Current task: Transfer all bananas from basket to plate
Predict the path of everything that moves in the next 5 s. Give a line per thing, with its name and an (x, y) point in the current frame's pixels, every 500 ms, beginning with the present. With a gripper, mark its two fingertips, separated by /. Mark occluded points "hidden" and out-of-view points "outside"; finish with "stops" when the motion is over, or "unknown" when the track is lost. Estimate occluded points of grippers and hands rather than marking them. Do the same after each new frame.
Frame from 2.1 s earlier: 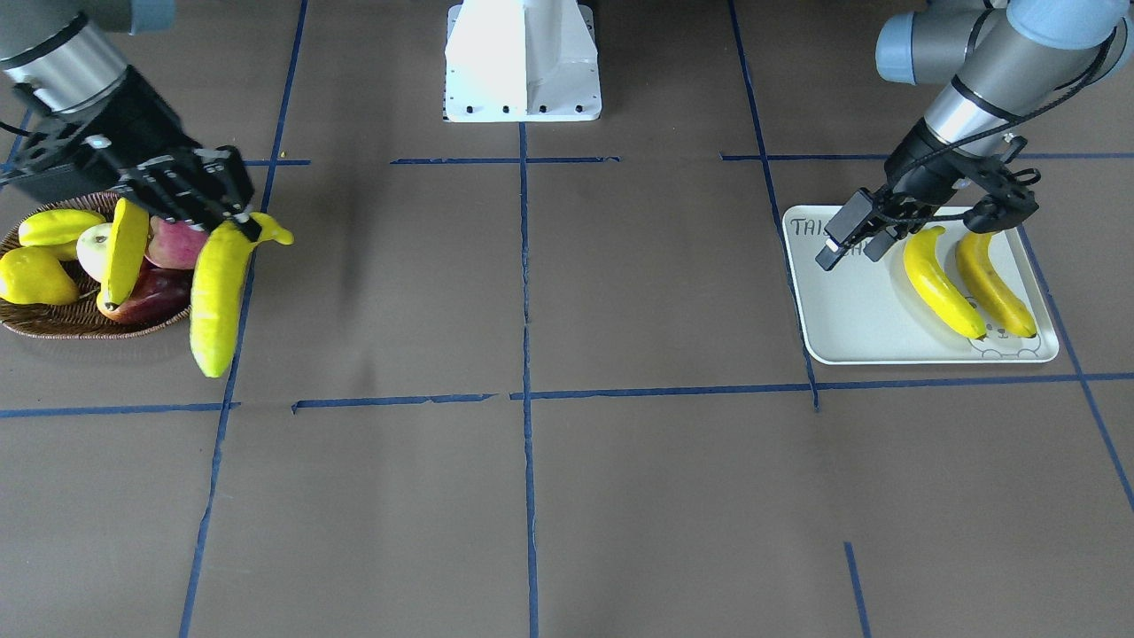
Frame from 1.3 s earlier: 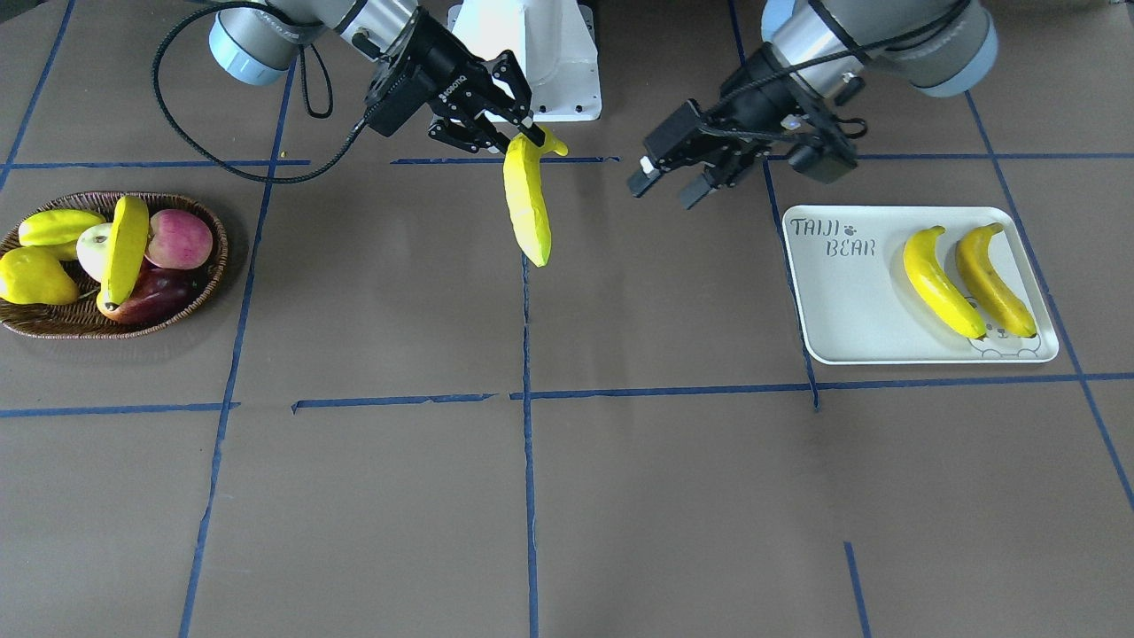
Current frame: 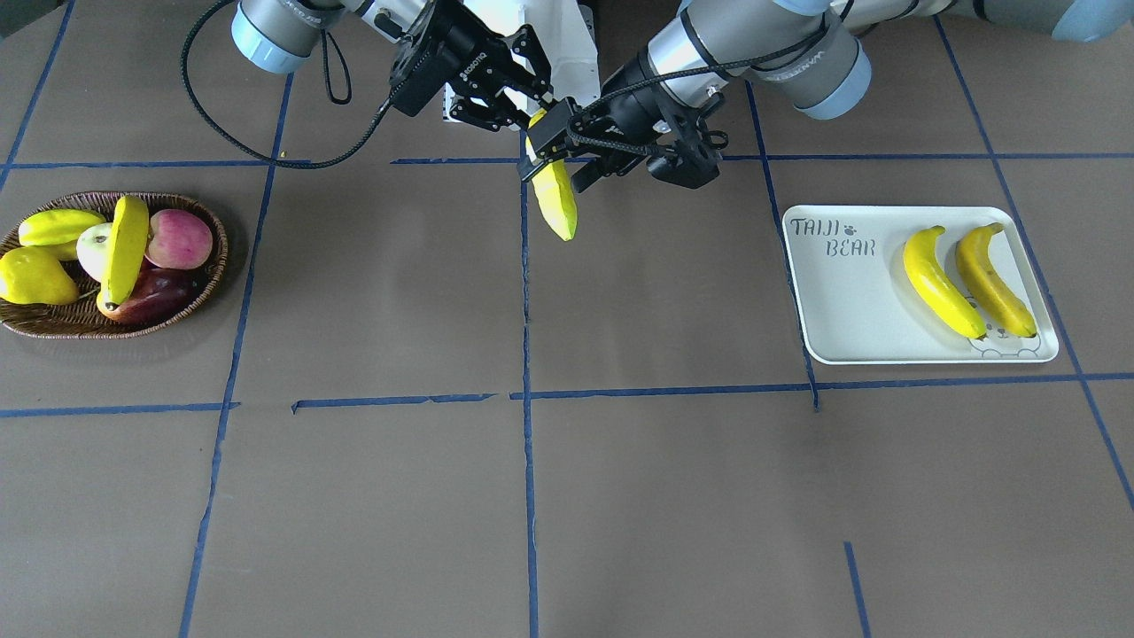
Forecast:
yellow banana: (551, 177) (562, 180) (573, 183) (653, 205) (807, 247) (887, 273) (896, 282) (905, 292) stops
robot's left gripper: (572, 187)/(523, 176) (553, 191)/(526, 185) (557, 199)/(539, 195) (636, 243)/(620, 243) (819, 286)/(805, 290) (911, 294)/(895, 300) (930, 297)/(903, 309) (931, 286)/(885, 303) (902, 267)/(855, 278) stops
robot's right gripper: (564, 119)/(545, 136) (565, 114)/(545, 132) (572, 88)/(527, 131) (529, 115)/(474, 153) (456, 176)/(389, 197) (420, 197)/(349, 216) (408, 202)/(336, 221) (351, 214)/(276, 227) (213, 215)/(134, 223) (153, 199)/(71, 207) (153, 194)/(73, 205)

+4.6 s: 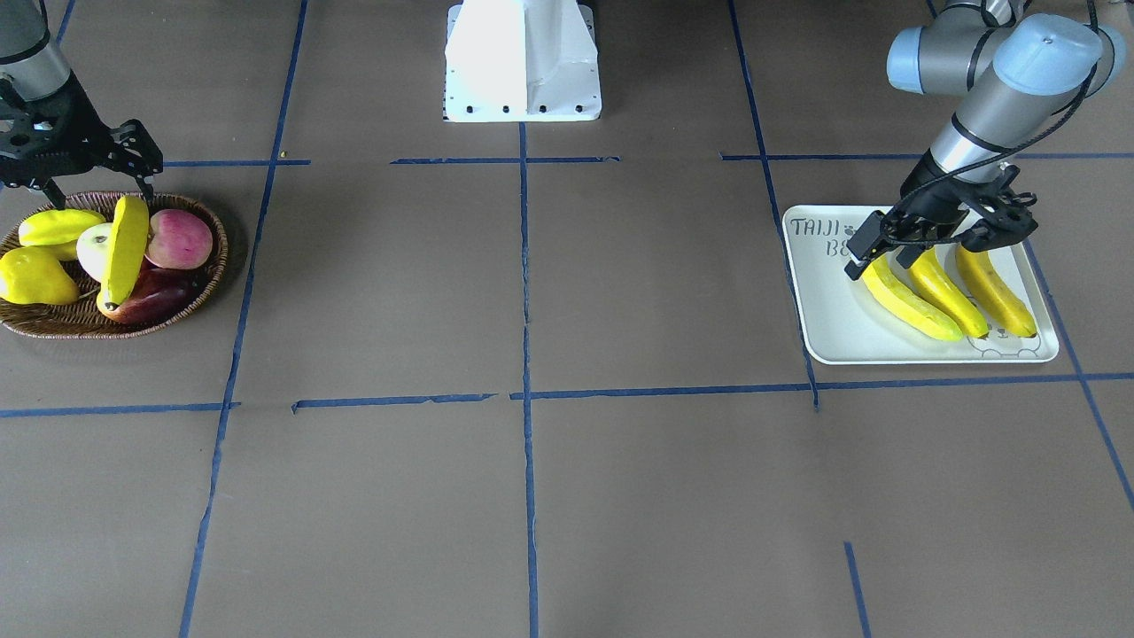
yellow banana: (124, 250) (124, 250) (124, 250) (124, 250) (124, 250) (127, 247) (132, 240) (137, 234) (241, 211) (386, 182) (506, 156)
robot's left gripper: (899, 266)/(851, 276) (898, 267)/(850, 278) (896, 269)/(849, 279) (894, 267)/(846, 277) (894, 267)/(846, 276) (894, 268)/(847, 278) (894, 269)/(846, 279) (889, 271)/(841, 280) (840, 272)/(795, 282) (757, 255)/(718, 260) (648, 211)/(607, 206)
robot's right gripper: (147, 197)/(66, 206) (154, 192)/(76, 204) (167, 195)/(93, 209) (162, 204)/(89, 217) (157, 209)/(86, 221) (142, 216)/(108, 222) (135, 215)/(101, 221) (152, 196)/(118, 204) (290, 184)/(260, 195) (469, 155)/(447, 171) (549, 106)/(529, 127)

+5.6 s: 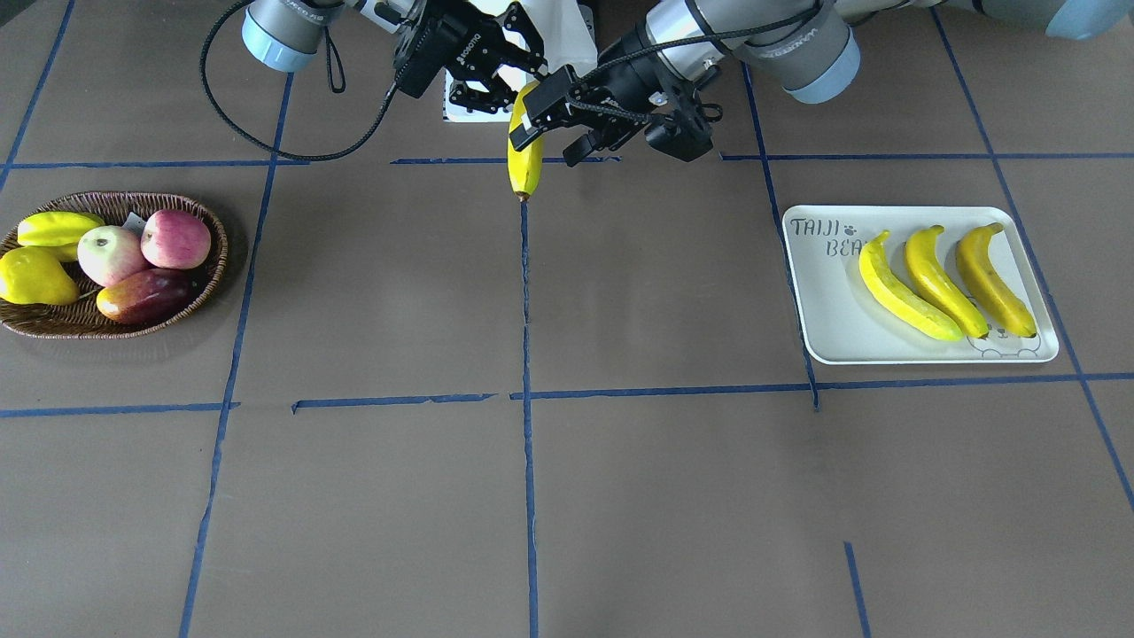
yellow banana: (524, 142) (526, 138) (527, 135) (545, 150) (592, 190) (761, 266) (831, 265) (842, 268) stops
robot's left gripper: (565, 162)/(516, 146) (545, 154)/(497, 139) (526, 152)/(503, 145) (529, 158)/(512, 153) (586, 215)/(570, 214) (761, 292)/(748, 296) (846, 286)/(832, 292) (852, 278)/(832, 286) (897, 267)/(844, 279) (1048, 257)/(983, 259) outside
robot's right gripper: (561, 92)/(542, 114) (562, 89)/(542, 112) (564, 85)/(545, 109) (571, 62)/(529, 114) (550, 67)/(505, 119) (465, 126)/(406, 160) (350, 189)/(276, 213) (237, 224)/(150, 246) (122, 256)/(28, 277) outside outside

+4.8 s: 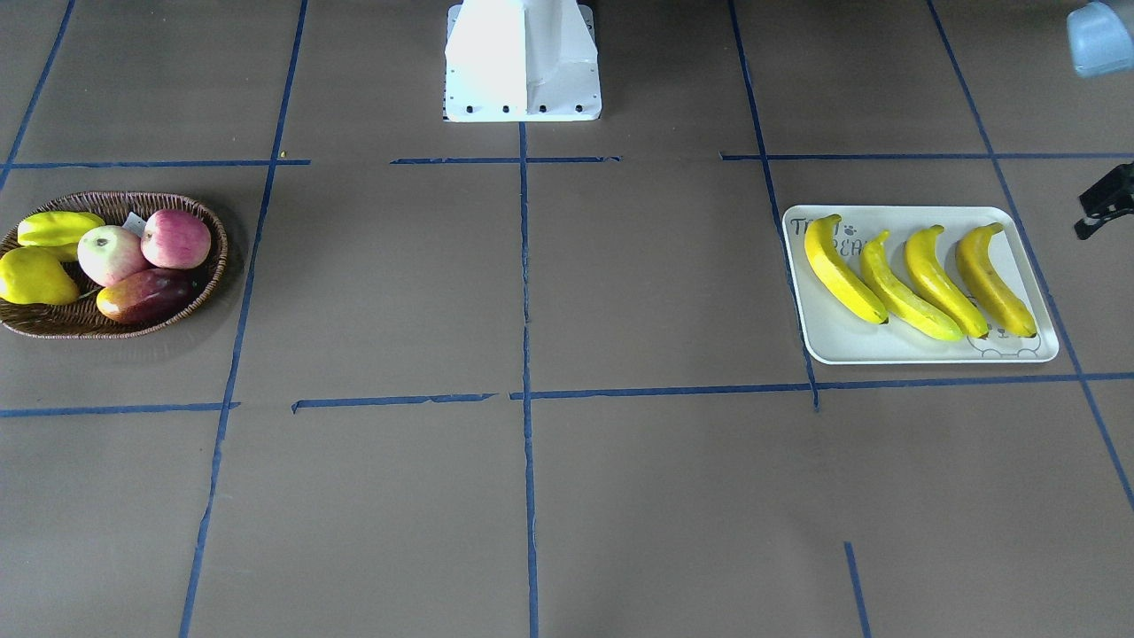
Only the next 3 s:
robot's left gripper: outside/(1077, 236) outside outside stops

